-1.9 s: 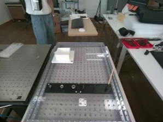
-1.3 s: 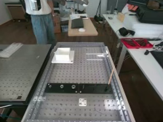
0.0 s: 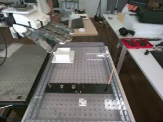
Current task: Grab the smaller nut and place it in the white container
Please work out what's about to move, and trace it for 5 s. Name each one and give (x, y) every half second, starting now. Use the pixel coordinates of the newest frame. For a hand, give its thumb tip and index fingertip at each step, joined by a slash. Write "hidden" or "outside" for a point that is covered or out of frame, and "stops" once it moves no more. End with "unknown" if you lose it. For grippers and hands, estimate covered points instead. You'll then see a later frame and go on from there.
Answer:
five-fingered robot hand: (54, 44)/(73, 32) (44, 60)/(63, 55) (39, 73)/(53, 71) (37, 82)/(48, 76) (41, 86)/(49, 82) (44, 88)/(52, 85) (44, 88)/(51, 85) (45, 89)/(51, 87) (46, 90)/(51, 88) (47, 90)/(50, 89) (47, 90)/(50, 89)
human hand in black glove on the left: outside (33, 1)/(37, 5) (33, 6)/(38, 10) (35, 12)/(38, 15) (36, 14)/(41, 17) (37, 15)/(41, 18) (39, 16)/(41, 19) (40, 17)/(41, 20) (40, 17)/(41, 21) stops

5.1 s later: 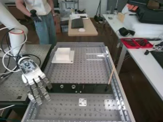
five-fingered robot hand: (47, 90)/(50, 89) (47, 90)/(50, 89) (48, 90)/(51, 89) (48, 89)/(52, 87) (48, 88)/(52, 85) (52, 81)/(56, 78) (60, 65)/(65, 62) (68, 50)/(73, 46) (68, 48)/(76, 43) (67, 46)/(78, 40) (67, 44)/(81, 37)
human hand in black glove on the left: (40, 18)/(41, 21) (40, 18)/(41, 21) (40, 18)/(41, 21) (41, 18)/(42, 20) (41, 17)/(42, 19) (42, 15)/(44, 17) (44, 12)/(46, 14) (45, 9)/(48, 10) outside outside outside
bare human hand on the right: (55, 22)/(56, 25) (55, 22)/(56, 25) (55, 22)/(56, 25) (55, 22)/(56, 25) (55, 22)/(56, 25) (54, 22)/(55, 25) (54, 22)/(55, 25) (53, 22)/(54, 25) (59, 23)/(62, 25) (65, 24)/(69, 24) (71, 24)/(76, 24)

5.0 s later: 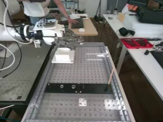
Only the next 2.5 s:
five-fingered robot hand: (67, 44)/(81, 37) (66, 43)/(81, 36) (65, 43)/(81, 34) (65, 42)/(81, 32) (66, 40)/(82, 30) (66, 39)/(82, 27)

